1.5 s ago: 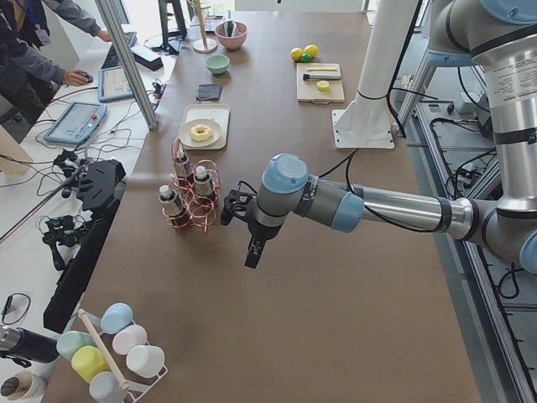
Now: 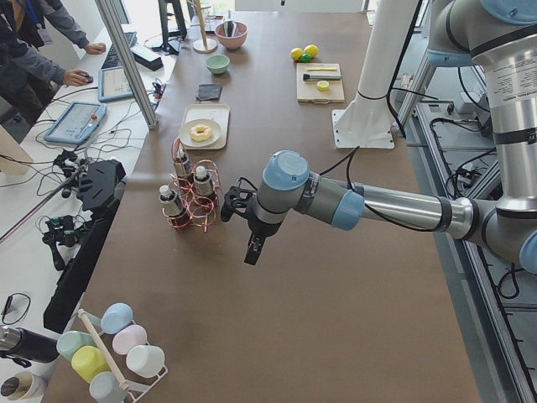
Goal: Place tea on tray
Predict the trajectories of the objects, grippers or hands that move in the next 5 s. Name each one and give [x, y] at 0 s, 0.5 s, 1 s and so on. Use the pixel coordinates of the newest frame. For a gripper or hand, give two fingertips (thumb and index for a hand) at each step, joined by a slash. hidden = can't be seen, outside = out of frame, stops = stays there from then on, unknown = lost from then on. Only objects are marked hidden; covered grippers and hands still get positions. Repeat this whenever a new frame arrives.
hand on the right: [97, 53]/[106, 50] [101, 49]/[109, 47] [106, 45]/[112, 43] [106, 44]/[113, 42] [104, 44]/[112, 42] [105, 43]/[112, 42] [107, 43]/[113, 41] [107, 43]/[113, 41] [105, 42]/[112, 41] [102, 47]/[109, 46] [98, 52]/[105, 50]
robot's left gripper: [249, 260]/[257, 233] [248, 241]/[255, 214] [235, 204]/[240, 179] [222, 182]/[227, 160] [204, 172]/[210, 153] [200, 178]/[206, 161] [202, 178]/[207, 163] [203, 178]/[208, 164] [203, 179]/[207, 165] [202, 179]/[206, 166] [201, 176]/[203, 169]

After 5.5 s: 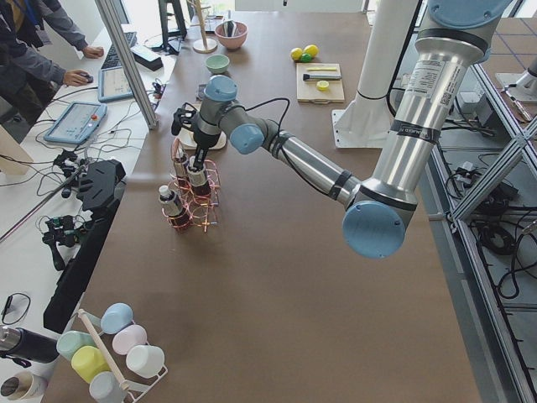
tea bottle with white cap: [198, 179] [216, 155] [233, 130] [248, 113] [258, 110] [268, 108] [272, 108] [274, 111] stops
hand on the left: [86, 73]/[91, 77] [86, 73]/[91, 77] [86, 72]/[91, 77] [86, 72]/[91, 76] [86, 72]/[91, 76] [86, 72]/[91, 76] [68, 70]/[72, 75] [41, 66]/[41, 72] [13, 62]/[11, 70] outside outside
hand on the right: [95, 57]/[102, 55] [95, 57]/[102, 55] [95, 57]/[102, 55] [95, 57]/[102, 55] [95, 57]/[103, 55] [95, 57]/[103, 55] [98, 54]/[106, 51] [103, 48]/[109, 46] [107, 43]/[113, 41] [88, 49]/[94, 49] [68, 55]/[74, 56]
robot's left gripper: [197, 168]/[199, 161] [200, 144]/[202, 136] [228, 116]/[229, 109] [251, 93]/[251, 87] [262, 85]/[262, 80] [270, 89]/[269, 84] [275, 93]/[274, 89] [275, 97]/[275, 93] [276, 97]/[275, 90] [276, 98]/[276, 85] [268, 113]/[270, 99]
robot's right gripper: [285, 8]/[281, 1] [285, 8]/[281, 1] [278, 8]/[274, 0] [266, 13]/[263, 6] [261, 21]/[259, 15] [259, 27]/[258, 21] [260, 28]/[259, 22] [260, 28]/[259, 22] [261, 27]/[260, 22] [259, 30]/[260, 26] [265, 48]/[266, 43]

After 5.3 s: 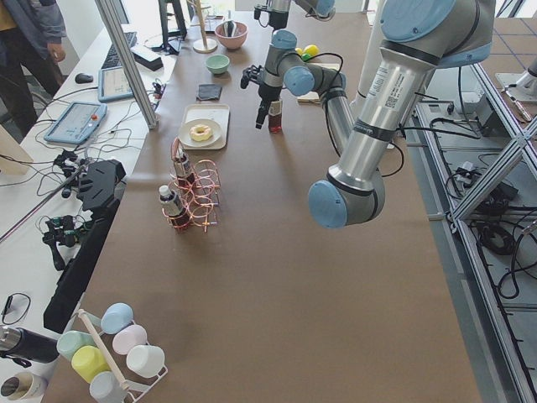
tea bottle with white cap: [275, 113] [275, 113] [275, 113] [275, 113] [275, 113] [275, 113] hidden hidden hidden [202, 91] [201, 93]
hand on the right: [55, 59]/[60, 61] [25, 64]/[30, 67] outside outside outside outside outside outside outside outside outside
robot's left gripper: [258, 129]/[263, 115] [252, 156]/[259, 140] [250, 165]/[257, 147] [250, 164]/[257, 147] [250, 163]/[257, 146] [250, 163]/[257, 145] [251, 163]/[258, 145] [251, 162]/[258, 144] [250, 175]/[258, 155] [247, 199]/[258, 178] [249, 205]/[260, 182]
robot's right gripper: [273, 62]/[274, 55] [280, 81]/[281, 72] [279, 99]/[279, 89] [272, 101]/[272, 90] [272, 101]/[272, 94] [273, 101]/[273, 94] [273, 100]/[273, 95] [270, 91]/[270, 86] [239, 72]/[240, 68] [202, 74]/[204, 70] [193, 80]/[195, 76]

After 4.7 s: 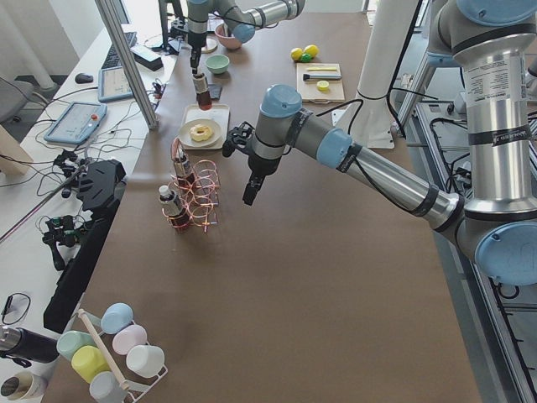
robot's left gripper: [248, 203]/[259, 181] [249, 204]/[260, 182] [248, 205]/[260, 182] [249, 205]/[260, 183] [249, 205]/[260, 183] [248, 208]/[260, 185] [249, 220]/[258, 197] [244, 242]/[254, 217] [244, 250]/[253, 225] [246, 250]/[255, 224] [251, 264]/[260, 237]
robot's right gripper: [196, 76]/[198, 72] [193, 81]/[195, 77] [194, 84]/[196, 80] [195, 85]/[196, 80] [196, 84]/[197, 78] [196, 72]/[199, 62] [225, 41]/[225, 32] [254, 24]/[251, 14] [265, 7]/outside [274, 2]/outside [276, 1]/outside

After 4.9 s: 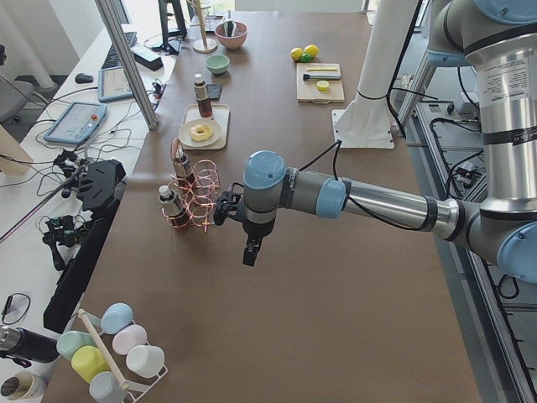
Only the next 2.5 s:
robot's left gripper: [251, 262]/[260, 236] [251, 276]/[260, 248] stops

